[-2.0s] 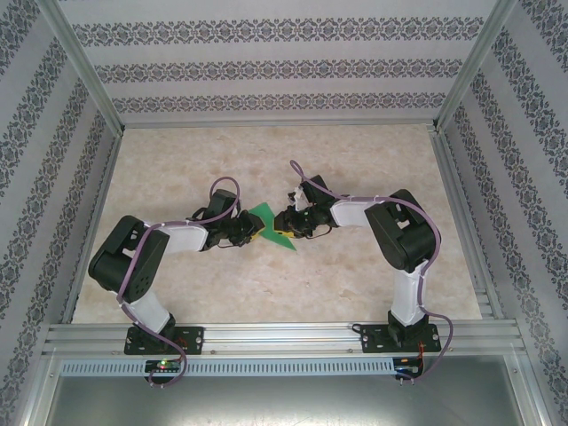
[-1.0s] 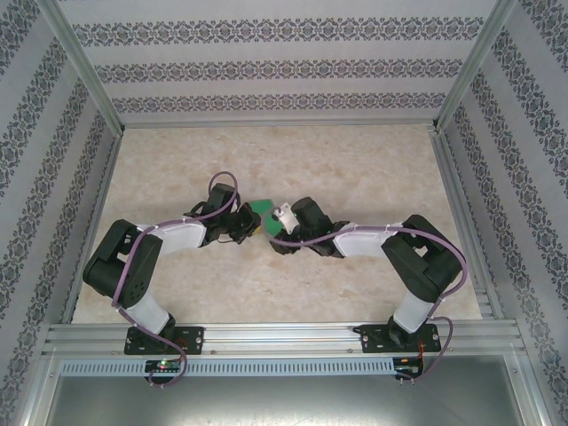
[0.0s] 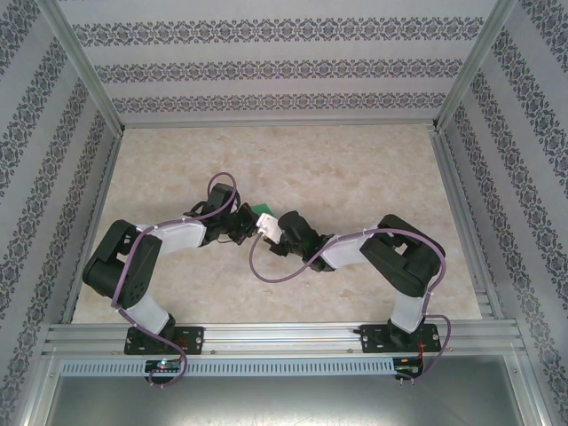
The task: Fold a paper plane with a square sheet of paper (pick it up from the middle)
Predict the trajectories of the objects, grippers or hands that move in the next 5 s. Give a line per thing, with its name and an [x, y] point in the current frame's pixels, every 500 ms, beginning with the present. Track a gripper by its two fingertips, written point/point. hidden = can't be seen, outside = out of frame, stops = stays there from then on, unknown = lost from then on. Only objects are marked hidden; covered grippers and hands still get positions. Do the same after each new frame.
robot's left gripper: [263, 225]/[263, 225] [249, 219]/[254, 212] [231, 228]/[238, 218] [247, 231]/[252, 225] [254, 229]/[258, 225] [257, 229]/[261, 226] stops
robot's right gripper: [268, 233]/[271, 228] [269, 233]/[269, 233] [267, 232]/[267, 232] [265, 234]/[265, 234] [267, 229]/[267, 229] [265, 230]/[265, 230] [264, 232]/[264, 232] [265, 233]/[265, 233] [266, 236]/[269, 236] [274, 238]/[277, 238] [274, 240]/[277, 239]

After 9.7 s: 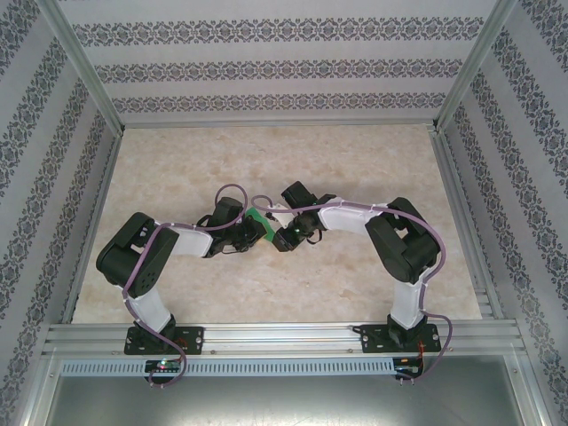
robot's right gripper: [277, 246]/[280, 243] [277, 245]/[277, 245] [272, 241]/[272, 241] [271, 248]/[271, 248] [272, 249]/[272, 249] [277, 247]/[279, 246] [268, 249]/[268, 249] [272, 251]/[272, 251] [273, 251]/[273, 251] [272, 248]/[272, 248] [284, 256]/[284, 256]

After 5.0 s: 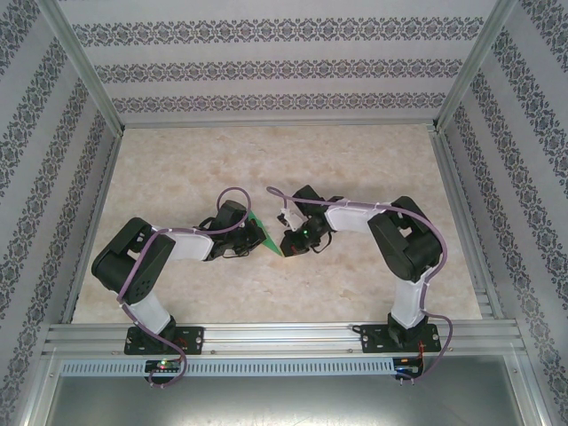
robot's left gripper: [263, 239]/[264, 238] [264, 239]/[264, 238] [263, 239]/[263, 238] [250, 227]/[255, 224] [254, 226]/[258, 224] [248, 231]/[251, 228] [248, 231]/[250, 230] [249, 231]/[250, 230] [233, 227]/[236, 225] [251, 227]/[254, 224] [262, 230]/[264, 229]
robot's right gripper: [284, 256]/[284, 256] [275, 247]/[275, 247] [273, 249]/[273, 249] [274, 249]/[274, 249] [274, 249]/[274, 249] [273, 250]/[273, 250] [270, 248]/[270, 248] [262, 239]/[262, 239] [264, 240]/[264, 240] [271, 243]/[271, 243] [272, 243]/[272, 243]

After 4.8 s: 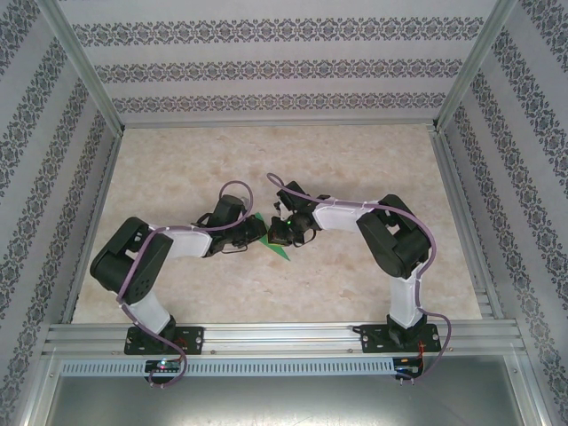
robot's left gripper: [263, 232]/[266, 230] [250, 231]/[252, 230] [233, 222]/[235, 221] [259, 222]/[260, 221] [246, 225]/[247, 225] [225, 221]/[226, 219] [262, 221]/[264, 220] [259, 229]/[259, 229] stops
robot's right gripper: [272, 243]/[272, 243] [272, 243]/[272, 243] [272, 243]/[272, 243] [272, 243]/[272, 243] [272, 243]/[272, 243] [272, 244]/[272, 244] [272, 244]/[272, 244] [269, 244]/[269, 244] [264, 238]/[264, 238] [274, 247]/[274, 247] [287, 260]/[287, 260]

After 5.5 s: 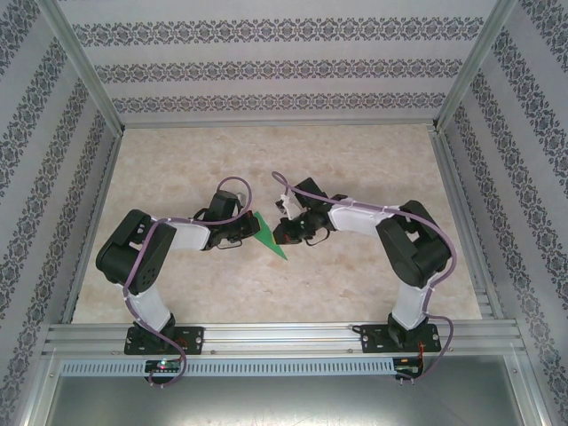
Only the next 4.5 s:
green folded paper: [262, 233] [262, 233] [262, 233] [262, 233] [262, 233] [264, 233] [265, 234] [264, 234] [275, 230] [295, 227]
robot's left gripper: [258, 226]/[259, 226] [253, 226]/[258, 224] [233, 218]/[238, 215] [224, 214]/[238, 205] [235, 226]/[262, 216] [243, 232]/[271, 226] [243, 241]/[262, 234] [249, 236]/[252, 235] [266, 211]/[266, 211] [281, 225]/[282, 225]
robot's right gripper: [275, 242]/[275, 242] [272, 247]/[272, 247] [272, 247]/[272, 247] [269, 230]/[278, 231] [298, 207]/[321, 210] [303, 208]/[326, 211] [303, 212]/[325, 216] [303, 213]/[324, 217] [311, 201]/[332, 208] [309, 207]/[324, 212]

